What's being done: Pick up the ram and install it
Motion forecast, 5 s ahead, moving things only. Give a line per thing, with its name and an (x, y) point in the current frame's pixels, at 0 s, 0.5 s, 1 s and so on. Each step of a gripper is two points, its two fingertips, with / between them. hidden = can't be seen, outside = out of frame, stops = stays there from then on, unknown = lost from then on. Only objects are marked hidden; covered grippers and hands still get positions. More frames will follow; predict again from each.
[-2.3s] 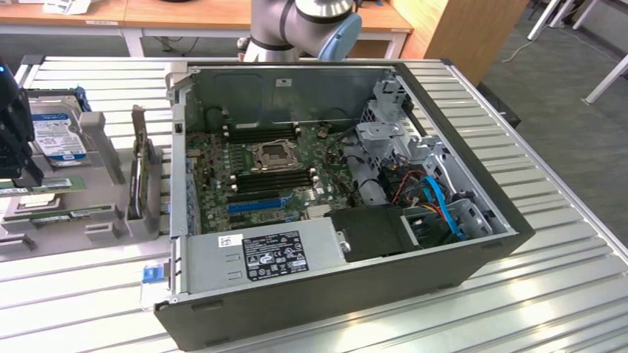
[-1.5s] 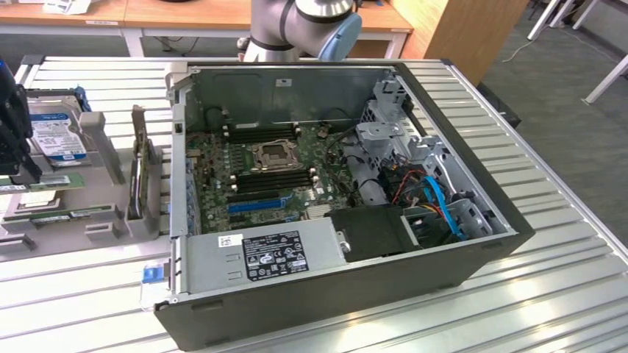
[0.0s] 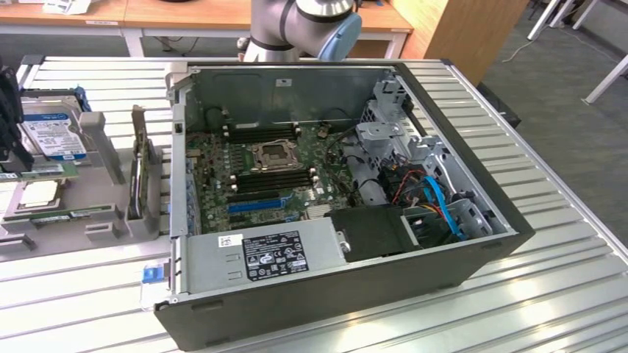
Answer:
green RAM stick: (12, 174) (10, 169) (7, 166) (6, 162) (4, 159) (3, 155) (1, 152) (0, 148) (0, 145) stops
black robot gripper: (17, 172)/(20, 167) (14, 168)/(17, 163) (12, 165)/(15, 160) (10, 161)/(13, 156) (7, 157)/(10, 153) (5, 154)/(8, 149) (3, 150)/(6, 145) (1, 146)/(4, 142) (0, 143)/(2, 139) stops

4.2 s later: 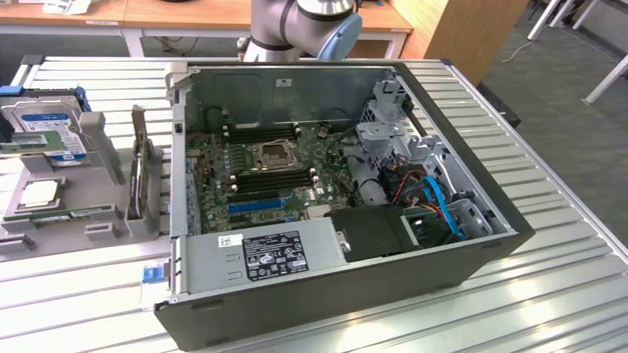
green RAM stick: (0, 144) (0, 143) (0, 141) (0, 141) (3, 140) (13, 140) (23, 139) (33, 139) (42, 138) (52, 137) (62, 137)
black robot gripper: (0, 142)/(1, 137) (0, 141)/(1, 136) (0, 139)/(0, 134) (0, 139)/(0, 134) (9, 139)/(11, 134) (20, 138)/(23, 133) (31, 137)/(34, 132) (42, 137)/(45, 132) (54, 136)/(56, 131) (65, 135)/(67, 130) (75, 134)/(78, 129)

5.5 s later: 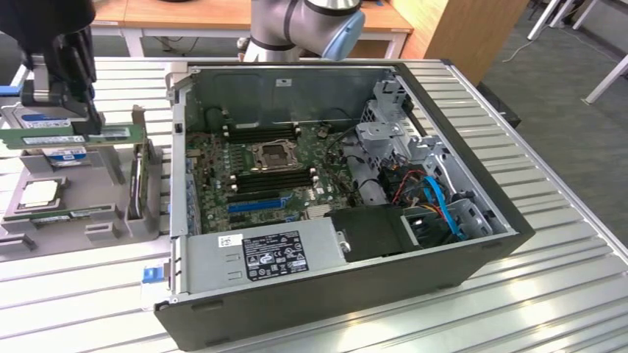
green RAM stick: (72, 136) (82, 136) (92, 135) (103, 134) (113, 133) (125, 132) (137, 132) (151, 131) (164, 130) (177, 129) (189, 128)
black robot gripper: (86, 133)/(88, 128) (97, 133)/(99, 128) (108, 132)/(110, 127) (119, 132)/(121, 127) (129, 131)/(132, 126) (142, 130)/(144, 125) (156, 130)/(158, 125) (170, 129)/(171, 124) (183, 128)/(184, 123) (195, 127)/(196, 122) (206, 126)/(207, 122)

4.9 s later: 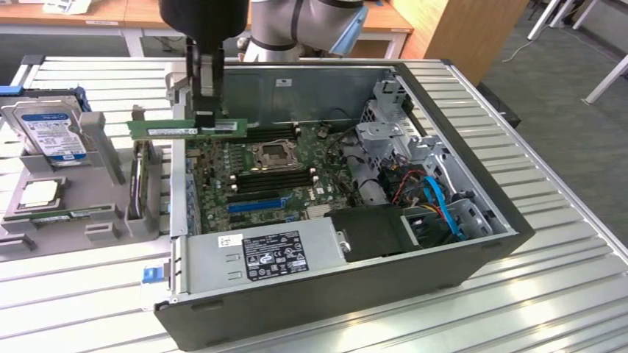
green RAM stick: (187, 128) (193, 128) (199, 128) (204, 128) (210, 128) (213, 127) (214, 127) (215, 127) (216, 127) stops
black robot gripper: (205, 126)/(206, 122) (211, 126)/(211, 121) (216, 126)/(217, 121) (222, 126)/(222, 121) (227, 126)/(227, 121) (230, 126)/(230, 121) (231, 126)/(231, 121) (232, 126)/(232, 121) (233, 126)/(233, 121) stops

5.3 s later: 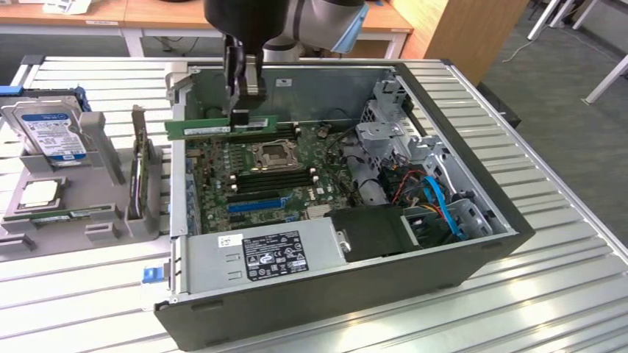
green RAM stick: (222, 126) (231, 126) (242, 126) (253, 126) (263, 125) (274, 125) (281, 124) (285, 123) (285, 123) (283, 119) (282, 116)
black robot gripper: (239, 125)/(239, 120) (250, 124)/(250, 119) (261, 124)/(260, 119) (272, 123)/(271, 118) (283, 122)/(282, 117) (292, 122)/(291, 117) (300, 121)/(299, 116) (303, 120)/(302, 115) (303, 120)/(302, 115) (302, 116)/(301, 111) (300, 112)/(299, 108)

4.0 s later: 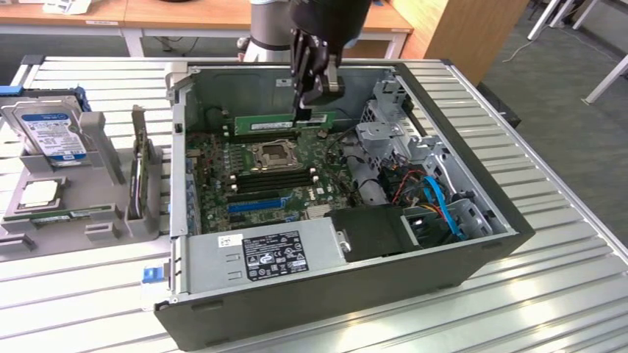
green RAM stick: (285, 123) (283, 119) (282, 116) (281, 112) (280, 109) (278, 105) (277, 102) (275, 99) stops
black robot gripper: (303, 120)/(302, 115) (302, 116)/(301, 111) (300, 112)/(299, 108) (299, 109)/(298, 104) (297, 105)/(296, 101) (296, 102)/(295, 98) (293, 98)/(292, 94) (292, 95)/(291, 91) stops

